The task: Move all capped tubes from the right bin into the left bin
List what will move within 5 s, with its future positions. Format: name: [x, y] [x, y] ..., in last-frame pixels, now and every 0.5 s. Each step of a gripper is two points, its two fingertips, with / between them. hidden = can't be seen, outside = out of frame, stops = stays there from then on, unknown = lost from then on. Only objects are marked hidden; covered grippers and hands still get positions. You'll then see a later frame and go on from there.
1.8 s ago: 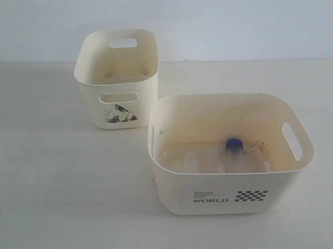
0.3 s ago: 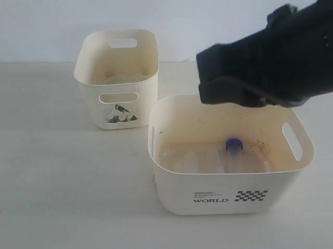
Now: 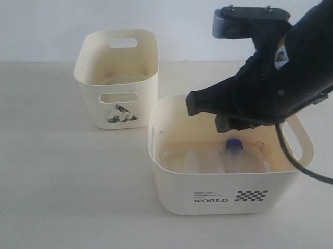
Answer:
blue-capped clear tube: [235, 159] [235, 159] [235, 159] hidden hidden [252, 116] [248, 132] [245, 145] [238, 156] [236, 159] hidden
orange-capped clear tube: [214, 166] [214, 166] [214, 166] hidden hidden [239, 126] [234, 141] [231, 153] [223, 164] [221, 167] hidden
blue-capped clear tube: [191, 168] [191, 168] [191, 168] [191, 168] [191, 168] [187, 168] stops
robot's right gripper: [216, 125]/[234, 122] [205, 150]/[240, 146] [215, 162]/[247, 157] [216, 175]/[246, 170] [217, 170]/[246, 165] [218, 114]/[252, 112] [218, 113]/[252, 111] [212, 145]/[243, 141] [209, 145]/[246, 140] [219, 147]/[247, 141] [225, 169]/[240, 165]

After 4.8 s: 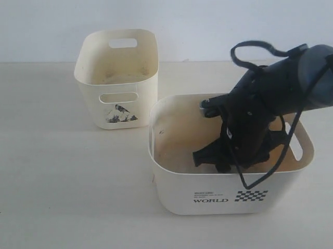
blue-capped clear tube: hidden hidden [222, 107] [183, 45] [132, 29] [124, 69] [121, 81] stops
orange-capped clear tube: hidden hidden [211, 169] [211, 169] [211, 169] [211, 169] [211, 169] [211, 169] [211, 169] hidden [217, 124]
blue-capped clear tube: [187, 168] [182, 169] [179, 169] stops
robot's right gripper: [222, 167]/[248, 160] [223, 161]/[239, 157] [224, 112]/[242, 110] [187, 55]/[206, 57] [112, 13]/[130, 19] [93, 22]/[131, 30] [159, 42]/[172, 40] [208, 121]/[241, 113] [196, 158]/[234, 153] [201, 173]/[217, 170] [197, 132]/[214, 129]

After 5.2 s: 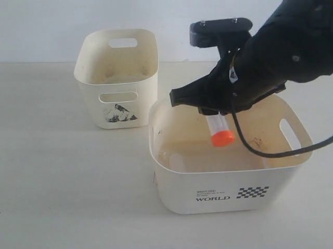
orange-capped clear tube: [217, 124] [153, 47] [124, 26] [130, 60] [136, 77] stops
blue-capped clear tube: [179, 169] [179, 169] [179, 169] [179, 169] [179, 169] [179, 169] [179, 169] hidden hidden [187, 146] [186, 92]
robot's right gripper: [199, 107]/[217, 105] [154, 27]/[174, 29] outside [99, 16]/[138, 29] [156, 48]/[193, 52] [201, 136]/[242, 132] [176, 145]/[213, 149] [168, 171]/[203, 174] [178, 172]/[194, 173] [175, 157]/[191, 158] [173, 93]/[191, 95]

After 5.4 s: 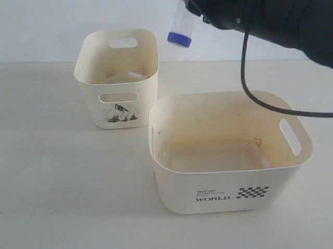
blue-capped clear tube: [184, 20] [158, 40] [129, 75] [127, 77] [125, 79] stops
robot's right gripper: outside [143, 2]/[158, 11] [109, 31]/[142, 42] [118, 27]/[139, 28] [221, 90]/[247, 83] [219, 139]/[267, 129] [214, 153]/[256, 143] [215, 168]/[255, 156] [236, 158]/[237, 158] [239, 99]/[239, 99] [215, 136]/[260, 129]

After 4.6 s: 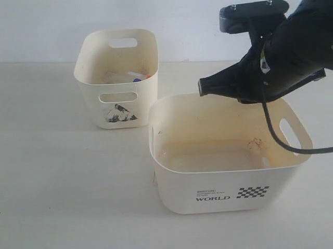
cream bin with WORLD print: [231, 151] [231, 151] [231, 151] [231, 151] [234, 154] [234, 158] [228, 157] [227, 155] stops
robot's right gripper: [240, 94]/[240, 94] [214, 146]/[259, 137] [220, 171]/[262, 161] [225, 174]/[265, 162] [239, 171]/[264, 161] [241, 169]/[242, 169] [234, 162]/[234, 162] [228, 119]/[228, 119] [217, 156]/[255, 147] [224, 166]/[259, 153] [232, 167]/[258, 156]

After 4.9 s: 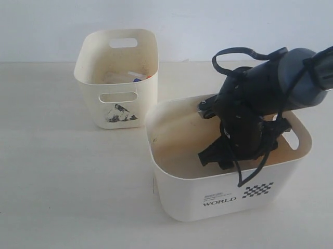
orange-capped clear tube: [255, 162] [249, 153] [244, 143] [228, 121] [171, 50] [129, 31] [117, 68] [117, 90] stops
robot's right gripper: [228, 167]/[258, 155] [242, 164]/[257, 157] [225, 149]/[241, 145] [224, 117]/[242, 114] [169, 35]/[188, 39] outside [104, 16]/[137, 32] [151, 12]/[154, 13] [177, 65]/[179, 65] [234, 4]/[235, 5] outside

